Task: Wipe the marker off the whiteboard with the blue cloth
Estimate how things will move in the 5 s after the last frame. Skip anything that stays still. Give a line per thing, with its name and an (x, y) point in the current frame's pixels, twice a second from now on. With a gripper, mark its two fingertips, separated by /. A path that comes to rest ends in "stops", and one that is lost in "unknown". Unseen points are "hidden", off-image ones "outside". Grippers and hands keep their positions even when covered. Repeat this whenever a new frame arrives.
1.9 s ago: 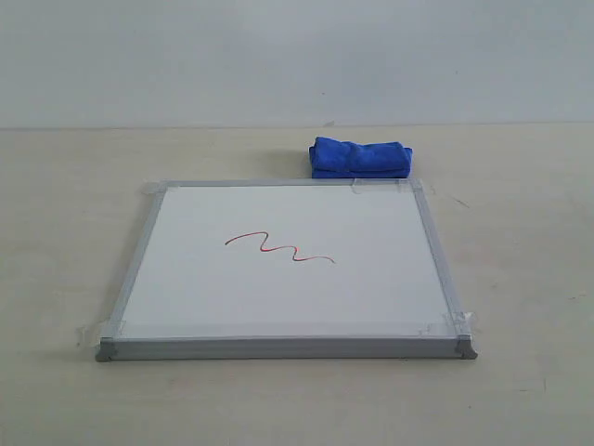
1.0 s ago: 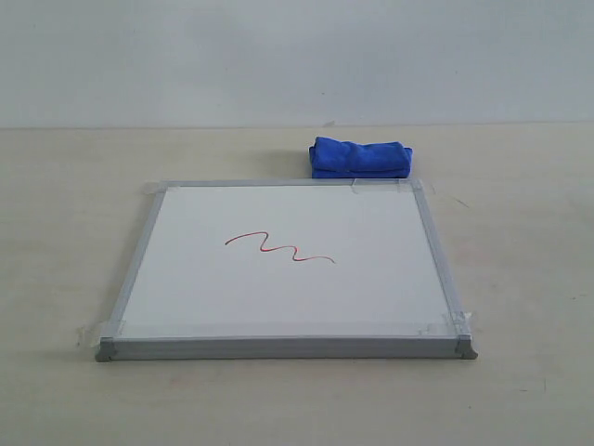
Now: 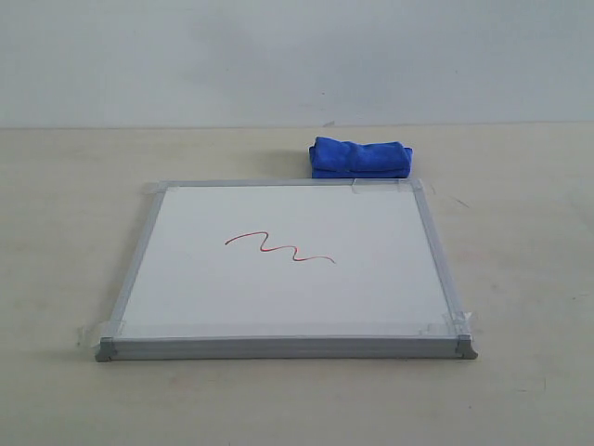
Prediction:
blue cloth: (360, 159) (360, 159) (360, 159) (360, 159) (360, 159) (360, 159) (360, 159) (356, 154) (331, 115) (301, 153) (270, 211)
robot's right gripper: outside (576, 42)/(576, 42) (368, 94)/(368, 94) (343, 105)/(343, 105) (340, 135)/(369, 135) (335, 121)/(378, 130) (333, 152)/(373, 162) (354, 159)/(356, 159) (332, 89)/(333, 89) (253, 187)/(253, 187) (213, 258)/(214, 258)

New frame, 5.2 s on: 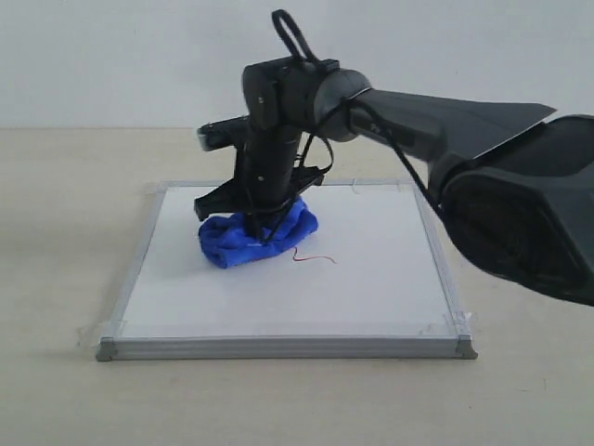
blue cloth: (258, 234) (249, 240) (241, 247) (232, 253) (321, 230) (258, 274) (273, 275) (297, 274) (314, 258) (408, 192) (457, 224)
robot's right gripper: (257, 231)/(257, 231) (191, 244)/(191, 243) (255, 214)/(256, 214) (233, 249)/(234, 248) (325, 239)/(325, 239) (252, 288)/(253, 287) (354, 276)/(355, 276) (302, 280)/(302, 280) (311, 262)/(312, 262) (403, 179)/(403, 179) (438, 200)/(438, 200)

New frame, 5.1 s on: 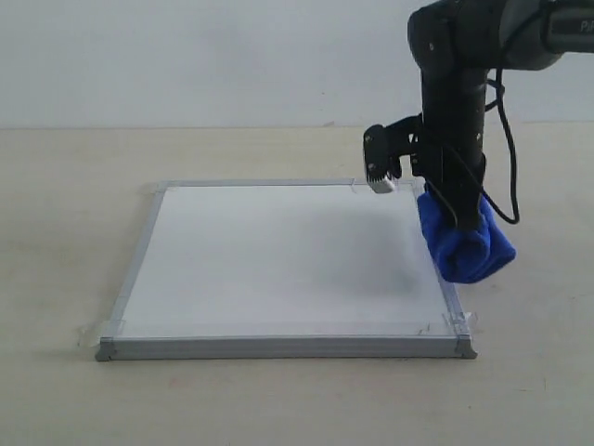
blue cloth: (464, 235) (479, 257) (482, 256) stops
robot's right gripper: (449, 221)/(448, 220) (475, 244)/(475, 244) (461, 249)/(460, 249) (452, 252)/(455, 223) (510, 150)/(515, 143) (499, 118)/(499, 118) (535, 226)/(535, 226) (592, 177)/(592, 177) outside outside outside

